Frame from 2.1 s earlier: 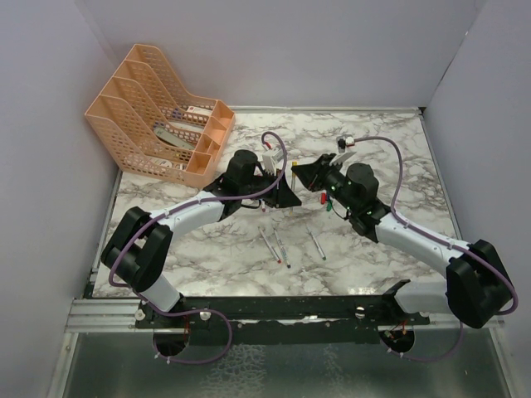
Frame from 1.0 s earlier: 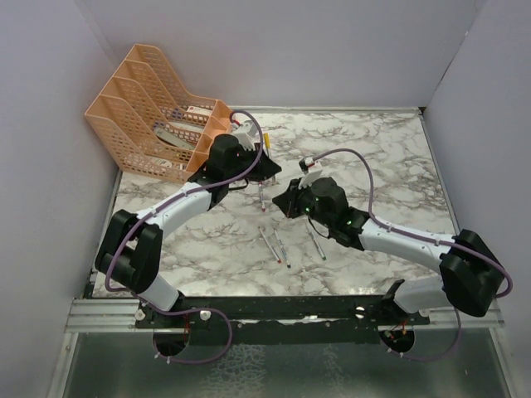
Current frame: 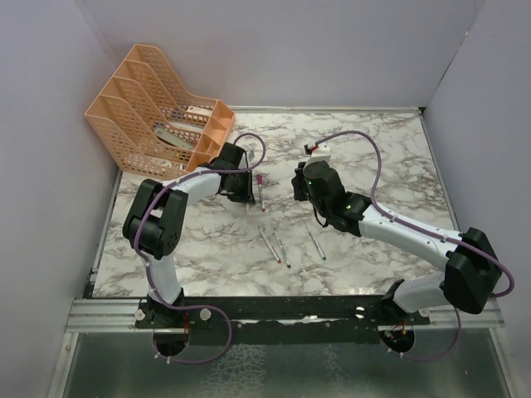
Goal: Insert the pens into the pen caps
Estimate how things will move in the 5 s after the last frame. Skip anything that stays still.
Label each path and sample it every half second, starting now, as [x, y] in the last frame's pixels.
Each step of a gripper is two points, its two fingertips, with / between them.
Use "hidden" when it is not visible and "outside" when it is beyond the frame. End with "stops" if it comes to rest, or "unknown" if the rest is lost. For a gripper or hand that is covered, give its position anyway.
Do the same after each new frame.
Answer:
white pen with red end: [270, 245] [270, 245] [270, 245] [270, 245] [270, 245] [270, 245] [270, 245] [270, 245] [266, 235] [263, 224] [261, 212]
robot's left gripper: [251, 202]/[253, 202] [247, 202]/[252, 202] [250, 201]/[254, 201] [252, 202]/[256, 201] [246, 195]/[252, 194] [229, 197]/[236, 196] [225, 199]/[232, 198] [224, 201]/[232, 199] [223, 202]/[231, 200] [223, 201]/[230, 200] [232, 197]/[239, 196]
robot's right gripper: [293, 180]/[294, 180] [292, 180]/[293, 180] [299, 179]/[300, 179] [305, 179]/[305, 178] [288, 196]/[290, 196] [259, 227]/[262, 224] [257, 237]/[263, 231] [259, 240]/[265, 234] [263, 238]/[264, 238] [252, 230]/[253, 230] [265, 198]/[266, 197]

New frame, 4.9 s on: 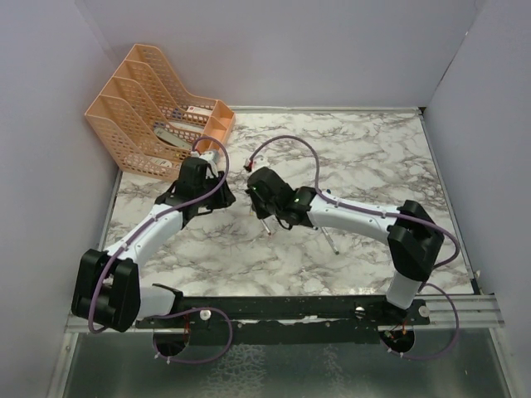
white pen with red end: [260, 216] [265, 203] [270, 190] [274, 182] [272, 183] [271, 184] [268, 191] [264, 198] [265, 199] stops
robot's left gripper: [228, 199]/[234, 198] [255, 191]/[261, 193] [273, 189]/[279, 194] [273, 190]/[279, 194] [275, 190]/[277, 191] [276, 188]/[277, 188] [274, 189]/[275, 190] [267, 202]/[268, 202] [268, 204]/[269, 205] stops
robot's right gripper: [255, 206]/[256, 205] [274, 184]/[276, 184] [273, 173]/[274, 173] [272, 172]/[274, 172] [272, 173]/[273, 173] [271, 175]/[272, 175] [281, 172]/[285, 171] [325, 171]/[330, 172] [313, 192]/[319, 193] [317, 188]/[325, 188] [316, 185]/[326, 185]

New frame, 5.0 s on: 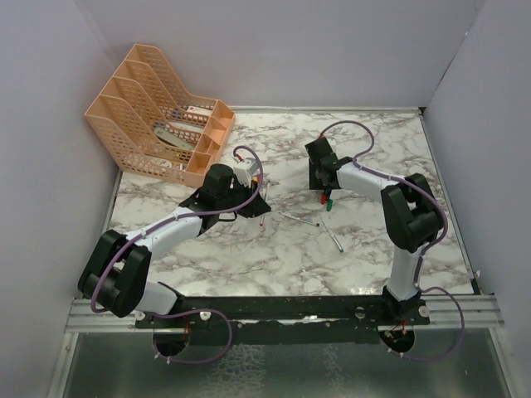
white pen with red end: [265, 203] [265, 203] [265, 203] [265, 202] [265, 200] [266, 199] [266, 199] [277, 204] [292, 204] [297, 199] [298, 197]
red pen cap: [323, 198] [323, 199] [323, 201] [323, 202] [323, 203] [322, 204] [318, 200] [312, 179] [310, 164] [309, 162] [306, 164]
robot's left gripper: [269, 207]/[270, 208] [269, 207]/[270, 208] [268, 207]/[270, 208] [268, 207]/[270, 208] [269, 205]/[271, 205] [270, 204]/[271, 204] [270, 204]/[271, 205] [278, 208]/[279, 209] [298, 206]/[299, 207] [302, 206]/[303, 207] [303, 205]/[304, 206]
robot's right gripper: [316, 185]/[326, 185] [315, 189]/[325, 189] [315, 193]/[325, 194] [316, 195]/[326, 196] [319, 198]/[325, 199] [320, 201]/[323, 201] [319, 202]/[320, 202] [311, 164]/[313, 164] [311, 157]/[312, 157] stops

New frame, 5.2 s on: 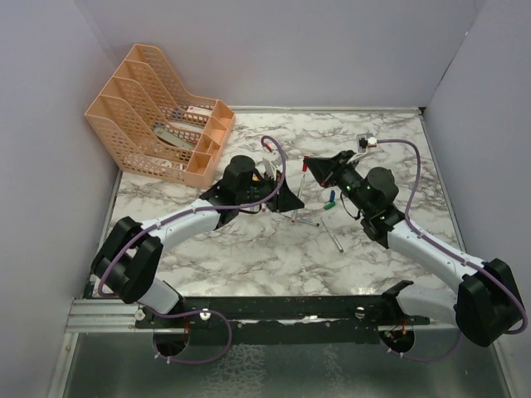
white pen with red end: [299, 196] [298, 194] [297, 192] [293, 191] [284, 181] [275, 172] [267, 164] [264, 185] [243, 191] [238, 194] [244, 195]
red pen cap: [304, 164] [304, 165] [301, 167] [295, 172] [284, 162] [273, 152] [263, 145] [264, 167] hidden hidden [249, 178]
robot's left gripper: [303, 203]/[304, 204] [302, 201]/[303, 202] [302, 199]/[303, 200] [297, 194]/[299, 195] [294, 194]/[295, 194] [280, 179]/[282, 179] [270, 166]/[272, 166] [267, 192]/[269, 192] [242, 192]/[244, 192] [239, 199]/[241, 199] [241, 194]/[247, 194]
robot's right gripper: [306, 159]/[307, 159] [305, 160]/[306, 160] [302, 162]/[303, 162] [296, 168]/[297, 168] [291, 170]/[292, 169] [278, 187]/[279, 187] [273, 197]/[274, 196] [279, 181]/[286, 179] [288, 185]/[296, 184] [295, 191]/[302, 190] [290, 205]/[298, 203]

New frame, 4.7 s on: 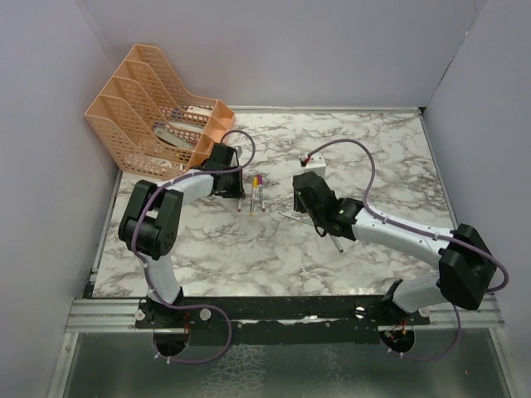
white pen with blue end: [299, 219] hidden hidden hidden hidden [300, 220] [297, 218] [298, 192] [297, 177] stops
robot's left gripper: [241, 196]/[243, 196] [242, 194]/[248, 194] [241, 196]/[247, 195] [233, 182]/[239, 181] [232, 186]/[238, 185] [231, 185]/[237, 184] [233, 186]/[239, 186] [247, 184]/[253, 186] [283, 187]/[288, 191] [287, 188]/[292, 191] [291, 186]/[296, 189]
robot's right gripper: [296, 193]/[303, 192] [288, 210]/[295, 208] [286, 212]/[296, 208] [285, 216]/[295, 211] [289, 218]/[298, 213] [294, 216]/[297, 213] [293, 214]/[294, 213] [294, 180]/[295, 180] [298, 171]/[300, 171] [293, 173]/[294, 173] [293, 172]/[294, 172]

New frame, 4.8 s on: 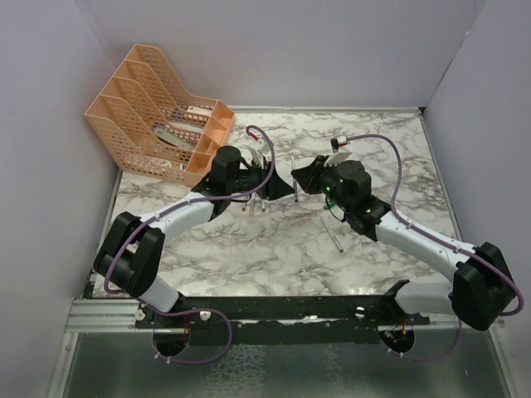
white pen with blue end: [295, 177] [295, 179] [295, 180] [294, 182] [294, 182] [290, 186] [280, 196] [280, 201] stops
robot's left gripper: [290, 186]/[294, 189] [293, 185]/[297, 188] [293, 186]/[298, 189] [296, 187]/[300, 190] [297, 188]/[299, 188] [293, 193]/[294, 193] [282, 206]/[283, 206] [281, 211]/[283, 211] stops
robot's right gripper: [292, 172]/[294, 172] [293, 171]/[294, 171] [294, 173]/[295, 173] [293, 174]/[295, 174] [293, 174]/[294, 174] [306, 170]/[315, 170] [330, 184]/[341, 187] [323, 191]/[335, 194] [324, 191]/[335, 194] [327, 193]/[338, 196] [330, 194]/[333, 194]

